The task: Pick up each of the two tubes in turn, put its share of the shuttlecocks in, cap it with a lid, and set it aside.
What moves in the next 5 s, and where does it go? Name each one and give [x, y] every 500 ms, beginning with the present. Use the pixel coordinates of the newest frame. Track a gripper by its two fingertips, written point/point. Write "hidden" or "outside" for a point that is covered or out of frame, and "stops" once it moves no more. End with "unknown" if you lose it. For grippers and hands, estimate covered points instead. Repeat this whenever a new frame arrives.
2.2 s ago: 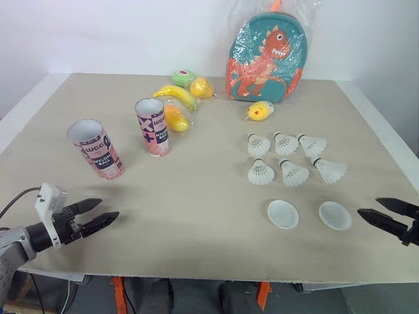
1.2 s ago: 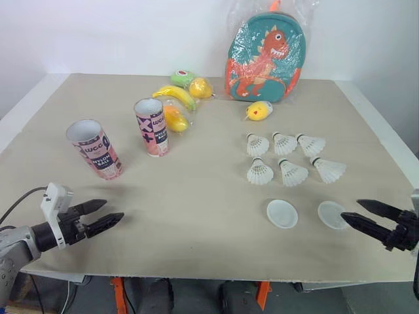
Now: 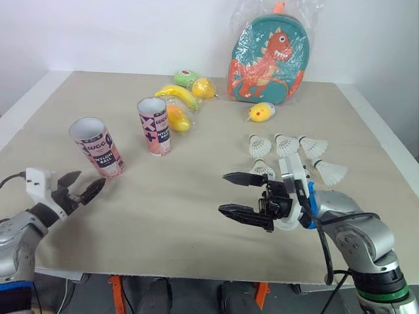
pink shuttlecock tube: [97, 148] [97, 146] [103, 140] [111, 151] [136, 176] [154, 191] [158, 193] [160, 194] stops
white shuttlecock: [262, 171] [261, 172] [262, 172] [262, 172] [262, 172] [262, 172] [256, 170] [243, 165] [214, 164] [182, 177] [161, 196]
white shuttlecock: [259, 146] [258, 146] [260, 147] [260, 147] [260, 147] [260, 147] [258, 147] [254, 147] [248, 146] hidden hidden
left gripper: [81, 171]/[105, 179] [95, 158]/[119, 165] [107, 149]/[131, 156] [113, 156]/[134, 165] [139, 182]/[148, 199] [155, 197]/[155, 218] [156, 199]/[155, 219] [158, 200]/[156, 220] stops
right gripper: [223, 177]/[218, 209] [225, 181]/[219, 214] [228, 180]/[220, 215] [231, 181]/[221, 215] [237, 181]/[221, 206] [247, 178]/[226, 195] [252, 176]/[234, 187] [245, 174]/[237, 179] [223, 174]/[221, 178] [201, 169]/[202, 185] [199, 160]/[200, 187]

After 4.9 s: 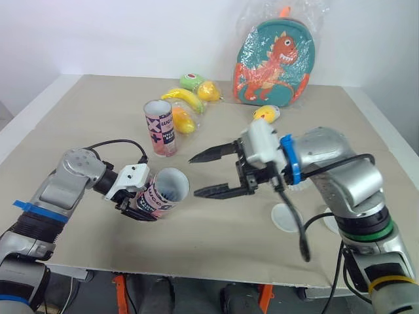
pink shuttlecock tube: [162, 193] [163, 193] [163, 193] [164, 193] [165, 193] [167, 194] [169, 194] [173, 194] [180, 195] [182, 194] [183, 193]
white shuttlecock: hidden [245, 145] [253, 144] [253, 138] [233, 146] [204, 175] [187, 184] [175, 192] [182, 193] [183, 192] [185, 191]
white shuttlecock: [301, 177] [301, 177] [301, 177] [301, 177] [301, 177] hidden hidden [310, 181] [312, 181] [308, 179] [265, 178]
white round lid: [287, 218] [287, 218] [287, 218] [287, 218] [287, 218] [289, 220] [293, 222] [296, 224] stops
left gripper: [160, 200]/[158, 219] [160, 200]/[158, 220] [161, 200]/[159, 220] [162, 200]/[159, 220] [163, 200]/[160, 220] [165, 200]/[162, 220] [167, 200]/[165, 221] [170, 201]/[169, 221] [177, 201]/[175, 222] [179, 201]/[177, 221] [181, 200]/[179, 220]
right gripper: [189, 162]/[194, 194] [241, 152]/[227, 163] [245, 151]/[236, 157] [247, 144]/[242, 147] [235, 153]/[231, 157] [229, 180]/[225, 187] [258, 178]/[250, 191] [286, 179]/[275, 195] [308, 187]/[294, 193] [298, 185]/[294, 187] [263, 186]/[260, 189]

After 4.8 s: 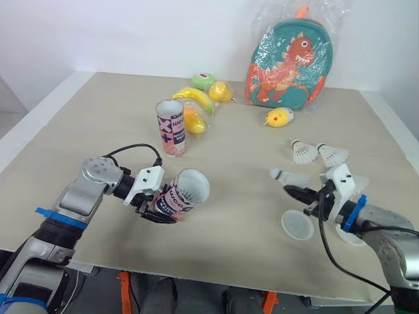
pink shuttlecock tube: [182, 194] [185, 192] [185, 192] [188, 193] [190, 194] [192, 194] [192, 193] [193, 192] [200, 186] [227, 178] [232, 186]
white shuttlecock: [291, 179] [225, 177] [194, 186] [195, 187] [197, 187] [198, 187] hidden [198, 185] [205, 180] [228, 166] [235, 176]
white round lid: [297, 224] [297, 224] [295, 223] [291, 221] [288, 220] [286, 219] [286, 218] [287, 219] [291, 221] [288, 218] [288, 217]
left gripper: [179, 201]/[177, 221] [183, 199]/[181, 219] [183, 199]/[180, 219] [185, 201]/[182, 221] [188, 203]/[185, 223] [190, 203]/[186, 223] [190, 202]/[187, 221] [191, 201]/[188, 220] [198, 195]/[196, 215] [231, 186]/[234, 209] [236, 192]/[239, 213]
right gripper: [287, 186]/[283, 188] [227, 187]/[226, 191] [204, 164]/[211, 194] [209, 174]/[214, 193] [215, 184]/[216, 193] [208, 184]/[210, 188] [196, 186]/[198, 190] [201, 176]/[203, 180] [243, 161]/[245, 166] [282, 190]/[284, 214] [285, 197]/[286, 211]

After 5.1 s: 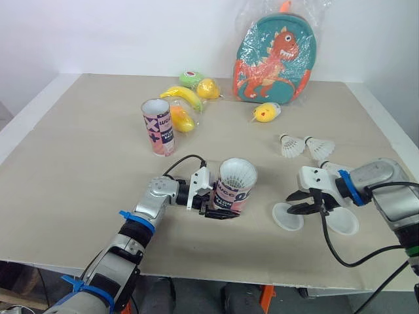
white round lid: [288, 217] [283, 182] [269, 169] [251, 167] [235, 165] [236, 170] [237, 171] [237, 170] [237, 170] [238, 170] [241, 172]
right gripper: [286, 200]/[287, 211] [279, 165]/[279, 170] [263, 152]/[263, 155] [241, 149]/[243, 153] [221, 148]/[224, 152] [223, 154]/[225, 159] [224, 154]/[227, 159] [224, 154]/[227, 159] [223, 154]/[227, 159] [224, 155]/[227, 159] [227, 156]/[230, 161]

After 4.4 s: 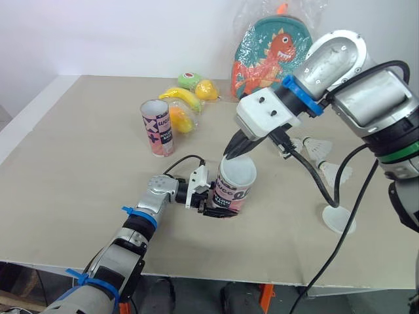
white round lid: [238, 169] [240, 171] [243, 173] [245, 175] [240, 174] [236, 173] stops
right gripper: [223, 154]/[227, 159] [226, 156]/[229, 160] [229, 157]/[232, 162] [232, 159]/[234, 164] [223, 153]/[235, 173] [216, 149]/[236, 182] [219, 150]/[235, 179] [231, 152]/[236, 164] [227, 164]/[231, 172] [224, 176]/[227, 180] [248, 158]/[252, 187]

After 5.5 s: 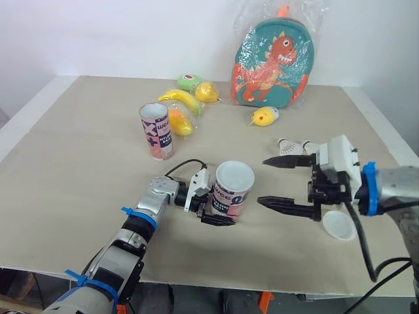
pink shuttlecock tube: [232, 192] [230, 193] [234, 193] [234, 193] [232, 192] [262, 165] [371, 170] [410, 180] [405, 184] [403, 183] [401, 182]
white round lid: [235, 176] [234, 177] [238, 177] [237, 177] [236, 176] [273, 148] hidden hidden hidden hidden hidden
left gripper: [233, 196]/[236, 223] [215, 195]/[212, 224] [190, 183]/[191, 211] [194, 178]/[195, 209] [200, 183]/[201, 214] [229, 171]/[230, 203] [259, 167]/[264, 197] [266, 166]/[272, 195] [263, 168]/[269, 197] [262, 169]/[268, 196] [242, 176]/[247, 205]
right gripper: [263, 162]/[257, 200] [263, 170]/[254, 205] [249, 185]/[242, 218] [240, 185]/[230, 216] [230, 184]/[218, 212] [252, 162]/[234, 177] [365, 164]/[353, 178] [405, 170]/[396, 180] [407, 178]/[383, 188] [401, 198]/[375, 209] [418, 207]/[392, 218]

